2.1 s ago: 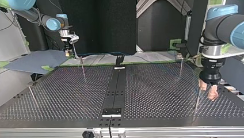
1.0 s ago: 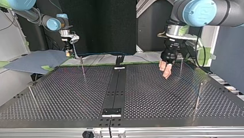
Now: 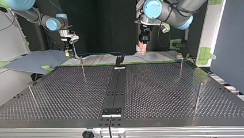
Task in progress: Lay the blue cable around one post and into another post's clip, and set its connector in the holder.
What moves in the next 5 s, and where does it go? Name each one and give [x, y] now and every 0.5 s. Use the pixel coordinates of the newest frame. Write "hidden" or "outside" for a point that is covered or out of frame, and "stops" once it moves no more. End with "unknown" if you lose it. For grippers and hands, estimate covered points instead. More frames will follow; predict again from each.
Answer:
robot's left gripper: [143, 47] [129, 44] [114, 42] [101, 33] [95, 31] [100, 42] [97, 42] [98, 44] [98, 47] [99, 53] [99, 54]

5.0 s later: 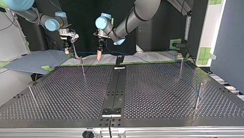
blue cable: [148, 62] [147, 62] [146, 63] [145, 66] [144, 68] [144, 70] [144, 71] stops
robot's left gripper: [99, 54] [96, 53] [98, 52] [97, 54] [96, 56] [99, 57] [100, 57] [100, 57] [100, 58] stops
robot's right gripper: [68, 51] [68, 51] [65, 53] [61, 57] [59, 58] [59, 58] [59, 58] [59, 58] [58, 59] [57, 60] [56, 60]

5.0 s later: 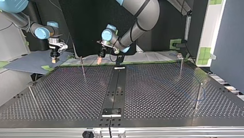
robot's left gripper: [99, 60] [98, 57] [95, 56] [93, 55] [91, 55] [91, 55] [91, 55] [91, 55] [91, 54] [88, 55] [103, 62]

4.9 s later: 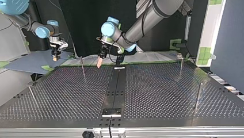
robot's left gripper: [100, 61] [117, 66] [121, 62] [138, 62] [154, 61] [171, 60] [195, 71] [199, 80] [197, 83] [198, 87] [198, 85]

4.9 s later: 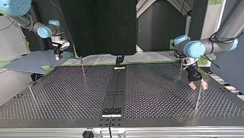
blue cable: [141, 69] [141, 69] [140, 70] [138, 72] [136, 74] [135, 74] [133, 75] [132, 75] stops
robot's right gripper: [59, 57] [58, 58] [56, 61] [51, 64] [46, 66] [36, 73] [28, 76] [31, 76] [29, 77] [27, 79] [31, 79]

